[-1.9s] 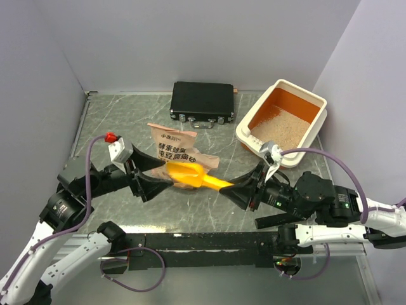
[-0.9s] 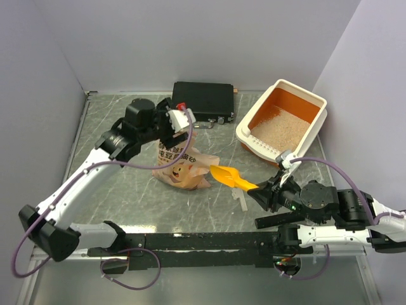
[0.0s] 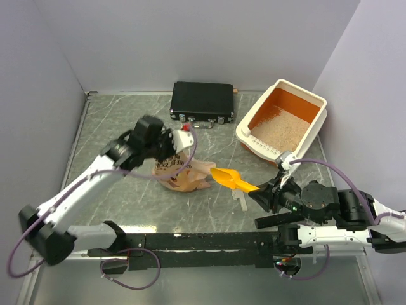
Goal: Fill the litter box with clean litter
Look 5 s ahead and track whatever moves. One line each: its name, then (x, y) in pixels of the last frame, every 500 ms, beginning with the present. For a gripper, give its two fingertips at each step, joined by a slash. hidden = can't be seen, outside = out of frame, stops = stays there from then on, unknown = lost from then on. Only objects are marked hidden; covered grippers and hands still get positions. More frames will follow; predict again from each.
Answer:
yellow plastic scoop: (232, 180) (220, 171) (202, 178) (198, 176) (198, 174) (198, 178) (195, 177) (196, 166) (198, 170) (196, 170) (193, 173)
tan printed litter bag: (182, 169) (179, 177) (174, 177) (173, 178) (173, 178) (173, 178) (174, 178) (180, 177) stops
robot's left gripper: (176, 149)/(176, 149) (171, 167)/(171, 167) (162, 173)/(162, 173) (160, 174)/(160, 174) (159, 174)/(159, 174) (159, 174)/(159, 174) (160, 173)/(160, 173) (167, 167)/(167, 167) (168, 169)/(168, 169) (170, 170)/(170, 170) (176, 170)/(176, 170)
robot's right gripper: (247, 192)/(252, 188) (238, 181)/(242, 177) (214, 184)/(218, 179) (213, 183)/(215, 177) (212, 180)/(214, 173) (213, 188)/(214, 181) (206, 183)/(208, 177) (205, 165)/(209, 162) (208, 169)/(213, 167) (205, 169)/(210, 168) (197, 173)/(202, 172)

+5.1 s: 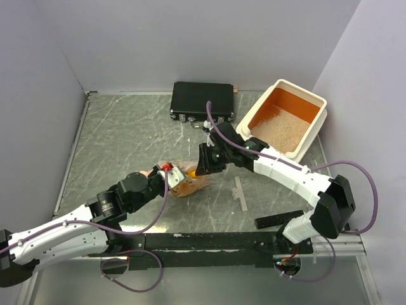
yellow plastic scoop: (192, 173) (192, 178) (199, 181) (198, 183) (180, 185) (175, 191) (184, 193) (192, 195) (199, 195) (203, 194) (206, 193)
tan printed litter bag: (180, 179) (182, 180) (184, 181) (181, 183) (169, 190) (161, 196) (168, 197) stops
robot's left gripper: (178, 170)/(178, 170) (184, 173)/(184, 173) (188, 177)/(188, 177) (180, 173)/(180, 173) (153, 174)/(153, 174) (165, 179)/(165, 179) (176, 179)/(176, 179) (182, 187)/(182, 187) (182, 186)/(182, 186) (178, 182)/(178, 182) (178, 182)/(178, 182)
robot's right gripper: (197, 174)/(202, 173) (202, 179)/(204, 179) (213, 186)/(215, 186) (216, 187)/(217, 187) (189, 187)/(189, 188) (189, 193)/(190, 194) (201, 193)/(202, 194) (208, 197)/(209, 198) (217, 199)/(218, 199) (221, 200)/(222, 201) (227, 200)/(227, 201)

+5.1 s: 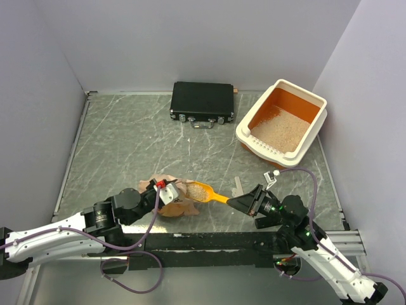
yellow plastic scoop: (207, 193) (208, 193) (211, 190) (217, 175) (223, 155) (230, 136) (256, 132) (281, 127) (264, 126) (253, 126) (254, 132)
cream and orange litter box: (282, 123) (282, 123) (282, 123) (282, 123) (282, 123) (282, 123) (282, 123) (282, 123) (281, 123) (277, 122) (273, 123)
robot's left gripper: (178, 181)/(178, 181) (175, 178)/(175, 178) (175, 178)/(175, 178) (175, 177)/(175, 177) (173, 177)/(173, 177) (173, 177)/(173, 177) (172, 178)/(172, 178) (173, 179)/(173, 179) (173, 179)/(173, 179) (171, 179)/(171, 179) (170, 179)/(170, 179)
robot's right gripper: (227, 201)/(228, 202) (230, 201)/(232, 202) (233, 198)/(235, 200) (240, 191)/(241, 192) (243, 171)/(242, 171) (246, 154)/(245, 155) (273, 142)/(272, 144) (280, 138)/(281, 142) (259, 136)/(260, 139) (249, 134)/(253, 137) (251, 147)/(255, 149)

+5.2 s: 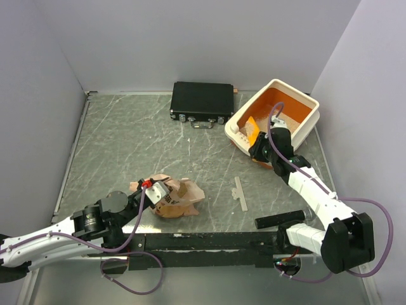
yellow plastic scoop: (254, 134) (257, 135) (256, 133) (254, 131) (243, 135) (224, 144) (228, 147) (237, 143) (232, 143) (221, 166) (214, 192)
cream and orange litter box: (272, 123) (272, 123) (272, 123) (272, 123) (263, 127) (247, 133) (241, 138) stops
robot's left gripper: (170, 179)/(170, 179) (170, 179)/(170, 179) (170, 179)/(170, 179) (171, 179)/(171, 179) (171, 179)/(171, 179) (171, 179)/(171, 179) (171, 179)/(171, 179) (171, 171)/(177, 179) (158, 151)/(169, 167) (176, 164)/(183, 183) (172, 174)/(176, 196)
robot's right gripper: (250, 151)/(254, 151) (254, 152)/(259, 153) (261, 148)/(266, 148) (257, 151)/(262, 150) (244, 151)/(249, 150) (227, 160)/(232, 159) (236, 161)/(241, 160) (240, 163)/(245, 161) (244, 156)/(249, 154) (242, 194)/(244, 189) (247, 210)/(247, 203)

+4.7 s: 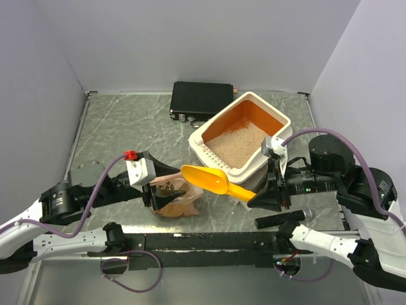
yellow plastic scoop: (216, 182) (213, 199) (202, 200) (200, 200) (199, 198) (191, 192) (190, 191) (190, 190) (191, 191) (196, 188) (222, 180)
robot's left gripper: (180, 171)/(186, 191) (172, 176)/(175, 197) (178, 179)/(181, 198) (184, 191)/(184, 192) (176, 190)/(176, 190) (168, 186)/(169, 186) (167, 185)/(167, 185) (167, 184)/(167, 185) (168, 185)/(169, 185) (174, 171)/(180, 188) (169, 169)/(178, 186)
robot's right gripper: (245, 202)/(246, 196) (246, 214)/(245, 207) (237, 215)/(236, 208) (234, 214)/(234, 207) (231, 211)/(232, 196) (216, 202)/(217, 187) (213, 197)/(214, 185) (210, 197)/(210, 186) (210, 195)/(210, 188) (215, 189)/(217, 183) (236, 184)/(240, 179)

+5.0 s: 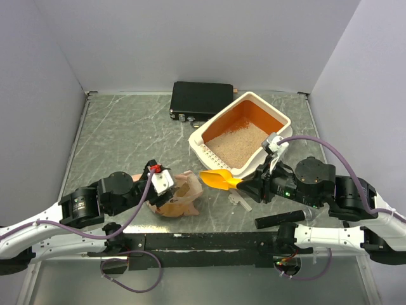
yellow plastic scoop: (223, 180) (215, 179) (201, 180) (188, 182) (183, 188) (181, 191) (180, 192) (187, 193) (198, 192) (202, 189) (202, 187)
robot's left gripper: (171, 170)/(179, 187) (161, 171)/(169, 187) (167, 184)/(167, 184) (165, 184)/(165, 184) (161, 184)/(161, 184) (162, 185)/(162, 185) (163, 184)/(163, 184) (162, 181)/(162, 181) (159, 180)/(159, 180) stops
robot's right gripper: (235, 184)/(239, 179) (224, 179)/(228, 176) (209, 178)/(213, 175) (193, 172)/(197, 170) (186, 179)/(191, 178) (188, 185)/(191, 185) (189, 189)/(191, 191) (202, 189)/(203, 190) (216, 192)/(216, 192) (223, 191)/(223, 191) (223, 187)/(222, 189)

